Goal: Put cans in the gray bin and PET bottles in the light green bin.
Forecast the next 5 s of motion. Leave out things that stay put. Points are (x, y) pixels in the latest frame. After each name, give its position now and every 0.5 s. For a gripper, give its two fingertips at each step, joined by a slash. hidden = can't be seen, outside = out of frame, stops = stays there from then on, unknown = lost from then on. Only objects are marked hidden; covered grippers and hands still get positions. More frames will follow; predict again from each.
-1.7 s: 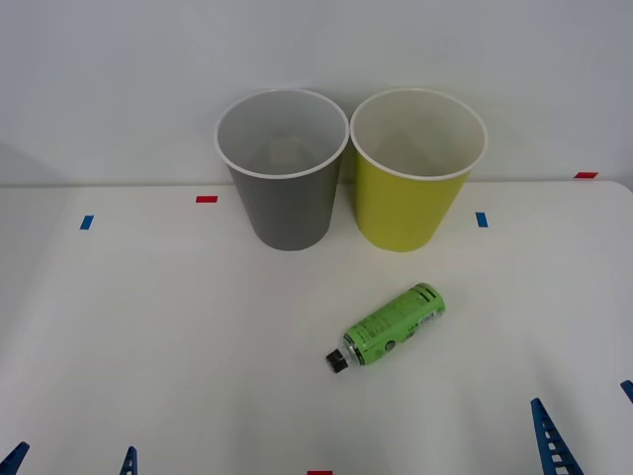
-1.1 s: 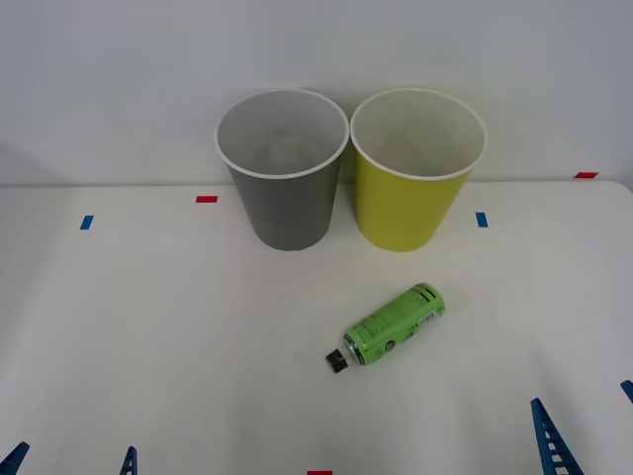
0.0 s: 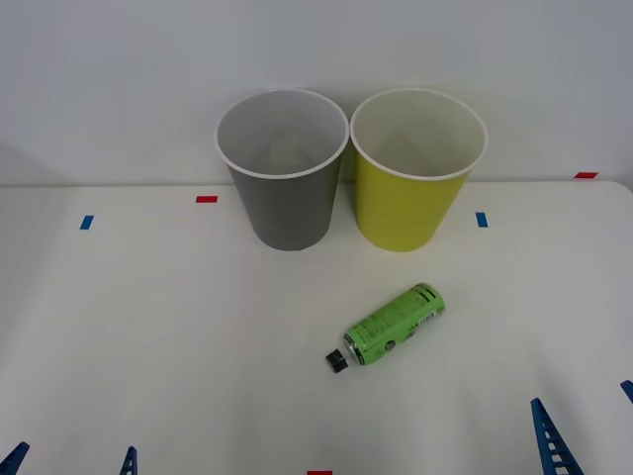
robot's right gripper: (541, 404)/(624, 386) (541, 404)/(624, 386) (541, 404)/(624, 386) (527, 407)/(607, 391) (494, 377)/(568, 357) (459, 323)/(526, 306) (443, 301)/(505, 288) (425, 290)/(483, 292) (408, 278)/(465, 294) (417, 289)/(468, 321) (408, 282)/(457, 320)

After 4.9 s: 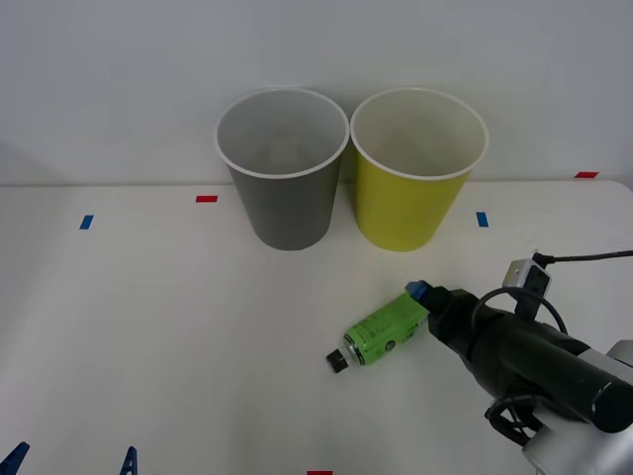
green-labeled PET bottle: (389, 326) (389, 326) (389, 326) (389, 326) (389, 326) (390, 330) (392, 330) (392, 315) (389, 280) (386, 245) (407, 206)
robot's right gripper: (409, 286)/(458, 323) (404, 288)/(448, 333) (401, 283)/(439, 333) (393, 284)/(431, 332) (384, 294)/(422, 341) (397, 305)/(413, 323) (403, 311)/(409, 318) (406, 291)/(413, 298) (395, 263)/(402, 268) (384, 206)/(392, 210) (400, 162)/(410, 164)

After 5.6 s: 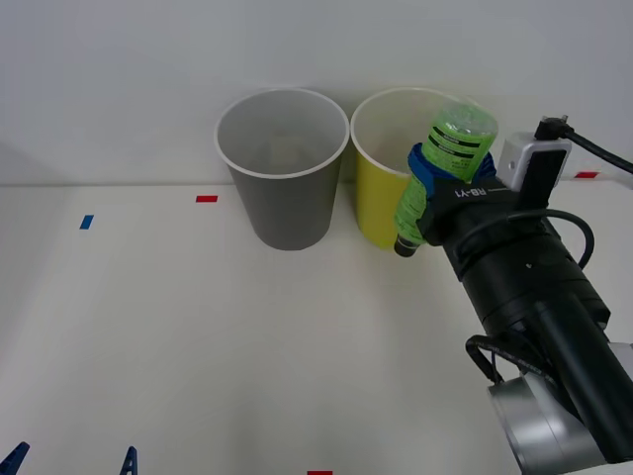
green-labeled PET bottle: (443, 173) (476, 112) (507, 64) (509, 36) (489, 24) (478, 27) (458, 66) (422, 167) (412, 190) stops
robot's right gripper: (432, 138)/(445, 137) (473, 69)/(487, 69) (510, 22)/(525, 25) outside outside outside outside outside outside (476, 58)/(568, 64) (489, 105)/(585, 105)

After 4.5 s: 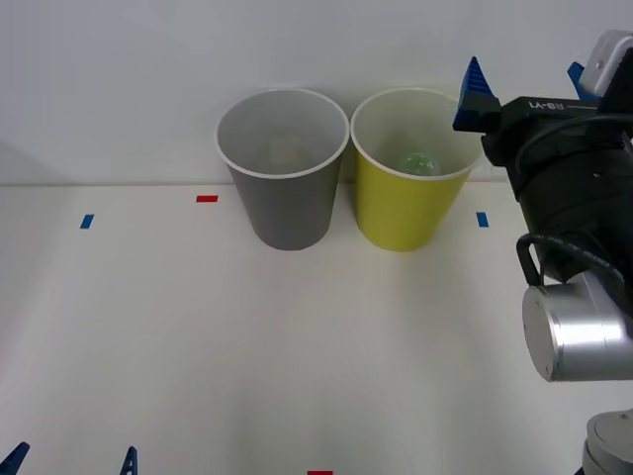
robot's right gripper: (479, 63)/(572, 68) (488, 108)/(585, 107) (486, 147)/(581, 140) (494, 212)/(583, 200) (518, 273)/(605, 263) (545, 357)/outside (549, 402)/outside (556, 411)/outside stops

